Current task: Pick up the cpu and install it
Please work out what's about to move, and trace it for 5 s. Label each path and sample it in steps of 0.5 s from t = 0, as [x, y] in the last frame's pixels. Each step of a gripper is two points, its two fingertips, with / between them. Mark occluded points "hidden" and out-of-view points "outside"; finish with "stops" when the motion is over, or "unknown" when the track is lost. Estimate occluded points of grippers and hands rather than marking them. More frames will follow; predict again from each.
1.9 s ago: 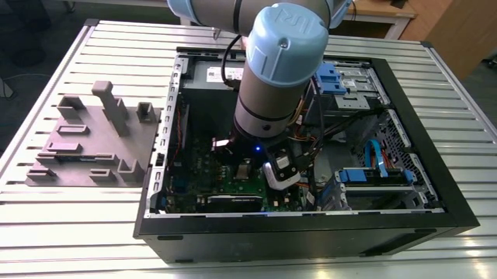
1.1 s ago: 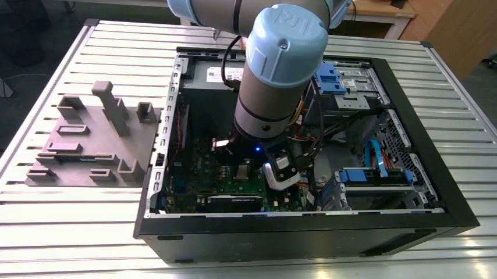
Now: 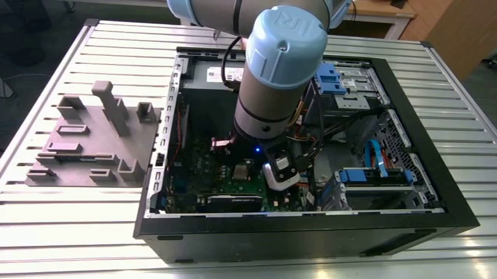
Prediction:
gripper: [254, 175]/[238, 174] [256, 175]/[236, 174] [258, 175]/[238, 174] [258, 175]/[238, 174] [258, 174]/[238, 173] [258, 174]/[238, 173] [258, 173]/[238, 172] [255, 172]/[242, 171] [250, 171]/[246, 170] stops

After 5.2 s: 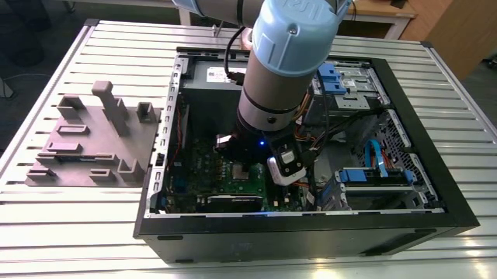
gripper: [248, 170]/[248, 170] [248, 170]/[248, 170] [248, 168]/[248, 168] [249, 163]/[249, 163] stops

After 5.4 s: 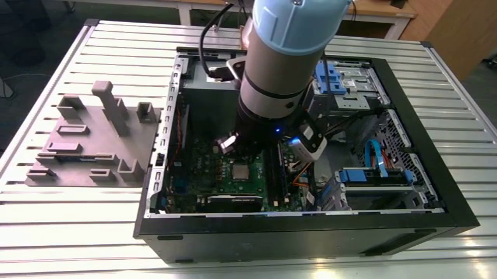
gripper: [251, 162]/[251, 162] [251, 162]/[251, 163] [251, 163]/[251, 163] [251, 163]/[250, 163] [251, 163]/[250, 163] [251, 163]/[250, 163] [251, 163]/[250, 163] [250, 163]/[250, 163] [250, 157]/[249, 157] [249, 151]/[249, 151] [247, 152]/[247, 152]

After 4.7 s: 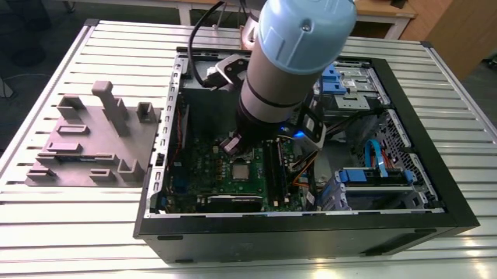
gripper: [248, 151]/[248, 152] [247, 152]/[247, 153] [251, 152]/[251, 152] [254, 149]/[254, 149] [256, 142]/[256, 143] [259, 139]/[259, 139] [262, 138]/[262, 138] stops

